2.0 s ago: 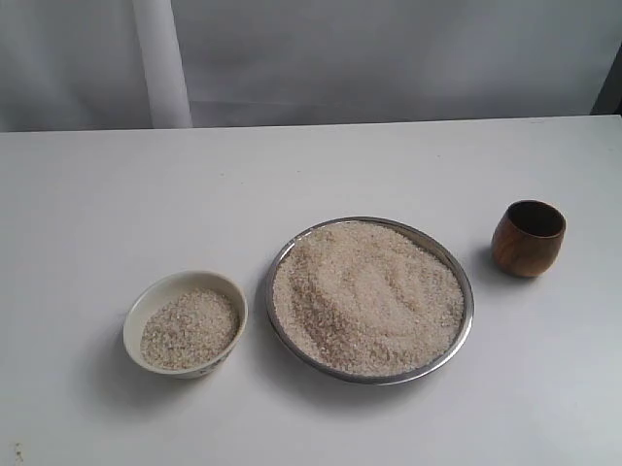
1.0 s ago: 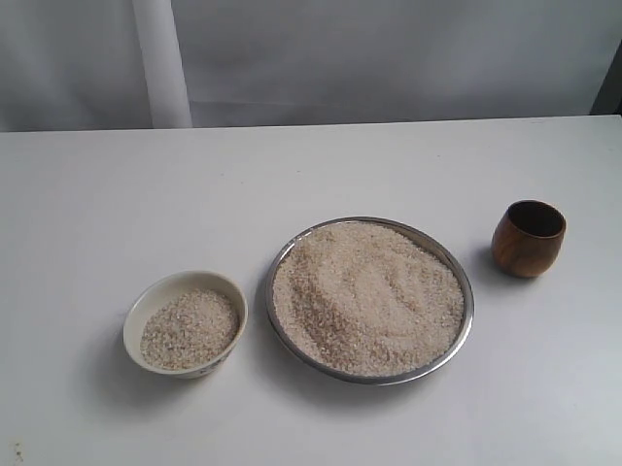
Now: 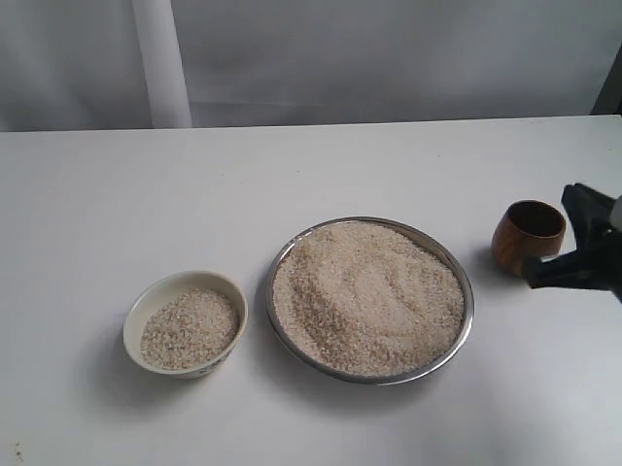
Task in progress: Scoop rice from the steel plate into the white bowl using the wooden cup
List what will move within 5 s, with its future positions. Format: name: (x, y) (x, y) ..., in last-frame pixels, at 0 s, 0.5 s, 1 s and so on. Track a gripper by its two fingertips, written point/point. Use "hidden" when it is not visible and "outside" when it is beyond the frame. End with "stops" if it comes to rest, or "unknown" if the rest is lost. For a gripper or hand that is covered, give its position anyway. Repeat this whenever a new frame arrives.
wooden cup: (528, 239) (528, 239) (528, 239) (528, 239) (528, 239) (528, 239) (528, 239) (528, 239) (525, 236) (523, 234) (523, 226)
robot's right gripper: (569, 194)/(569, 194) (544, 278)/(544, 278) (557, 278)/(557, 278) (527, 287)/(617, 283) (511, 238)/(597, 236) (492, 240)/(571, 238) (481, 236)/(557, 234) (484, 255)/(559, 255) (475, 226)/(549, 226) (483, 226)/(541, 226) (483, 219)/(542, 219)

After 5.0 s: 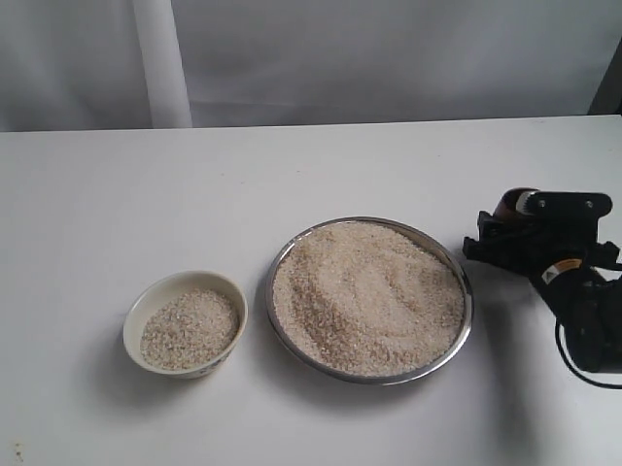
wooden cup: (523, 226) (505, 97) (438, 168) (419, 215) (412, 244) (399, 264) (385, 274) (374, 279) (364, 283) (367, 276) (375, 261)
robot's right gripper: (483, 219)/(542, 219) (466, 122)/(520, 86) (421, 209)/(412, 149) (444, 251)/(416, 197) (433, 272)/(402, 221) (415, 290)/(384, 238) (403, 308)/(373, 254) (385, 321)/(360, 265) (367, 327)/(356, 268) (358, 319)/(365, 263) (357, 291)/(383, 239)

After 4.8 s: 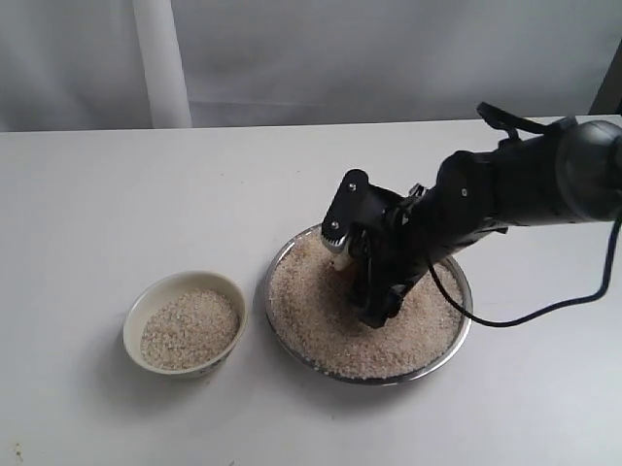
wooden cup: (374, 266) (376, 254) (315, 202) (237, 249) (229, 252) (217, 256) (210, 249) (204, 240) (195, 229) (191, 224) (212, 221)
robot's right gripper: (356, 301)/(377, 248) (357, 283)/(384, 230) (304, 244)/(316, 182) (245, 283)/(227, 222) (243, 281)/(213, 223) (246, 273)/(206, 221) (236, 264)/(188, 218) (229, 254)/(175, 212) (231, 240)/(171, 203) (226, 239)/(164, 203) (223, 260)/(170, 213)

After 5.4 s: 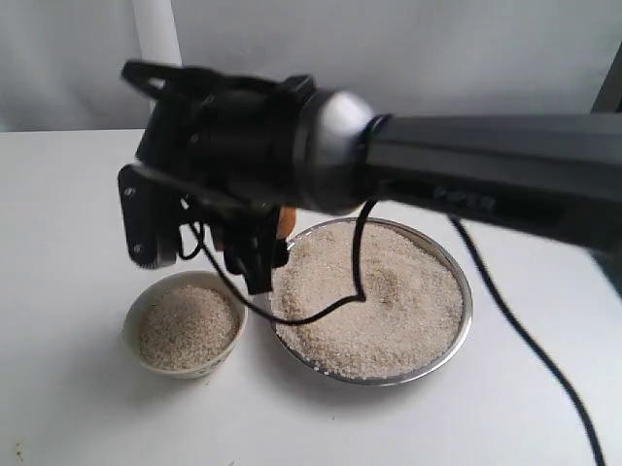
wooden cup: (253, 219) (404, 158) (439, 242) (435, 256) (426, 259) (397, 267) (367, 275) (357, 282) (355, 283) (349, 272) (343, 259)
steel plate of rice: (368, 301) (368, 301) (368, 301) (368, 301) (368, 301) (368, 301) (364, 302) (356, 304) stops
robot's right gripper: (261, 251)/(249, 183) (406, 199)/(400, 135) (461, 283)/(434, 228) (459, 288)/(431, 235) (449, 289)/(420, 237) (414, 304)/(387, 250) (376, 314)/(359, 258) (352, 322)/(347, 264) (346, 325)/(356, 267) (334, 318)/(351, 263) (325, 290)/(347, 234)

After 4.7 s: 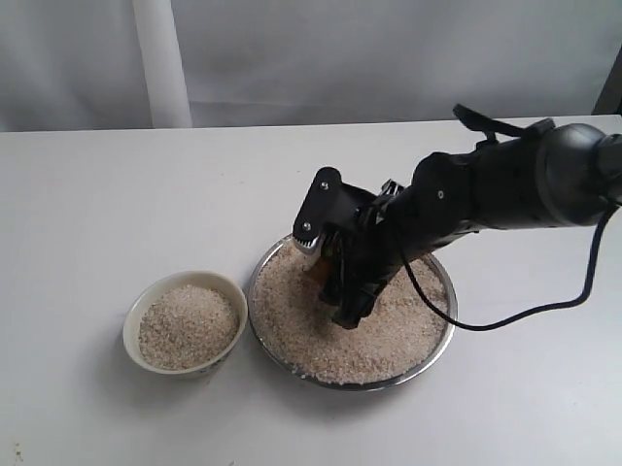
wooden cup: (347, 268) (340, 252) (280, 223) (242, 253) (234, 260) (235, 256) (227, 254) (219, 253) (209, 246) (203, 240) (237, 234)
robot's right gripper: (328, 297)/(348, 242) (323, 291)/(347, 236) (266, 265)/(284, 202) (211, 307)/(205, 241) (244, 294)/(224, 232) (247, 295)/(216, 237) (249, 280)/(209, 228) (237, 266)/(187, 220) (229, 266)/(176, 222) (230, 262)/(172, 222) (226, 268)/(172, 223)

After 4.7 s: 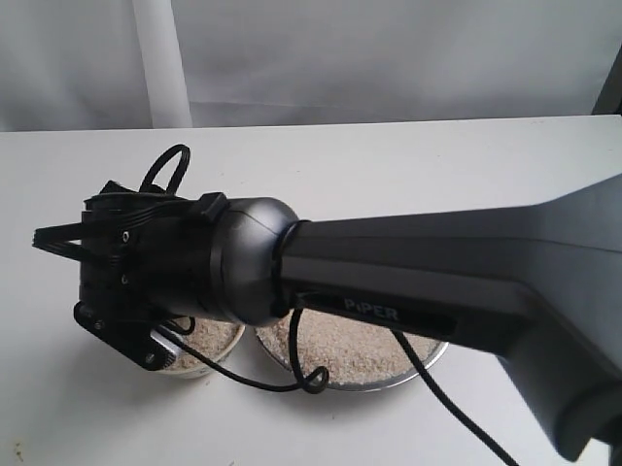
wooden cup: (200, 238) (261, 232) (323, 226) (384, 219) (374, 240) (350, 257) (331, 271) (321, 278) (315, 276) (313, 272) (323, 265)
robot's right gripper: (229, 262)/(170, 222) (220, 295)/(185, 235) (298, 219)/(296, 150) (396, 244)/(380, 188) (399, 265)/(378, 212) (359, 282)/(337, 227) (344, 305)/(323, 250) (326, 315)/(318, 256) (320, 316)/(324, 260) (297, 310)/(306, 255) (319, 312)/(328, 254)

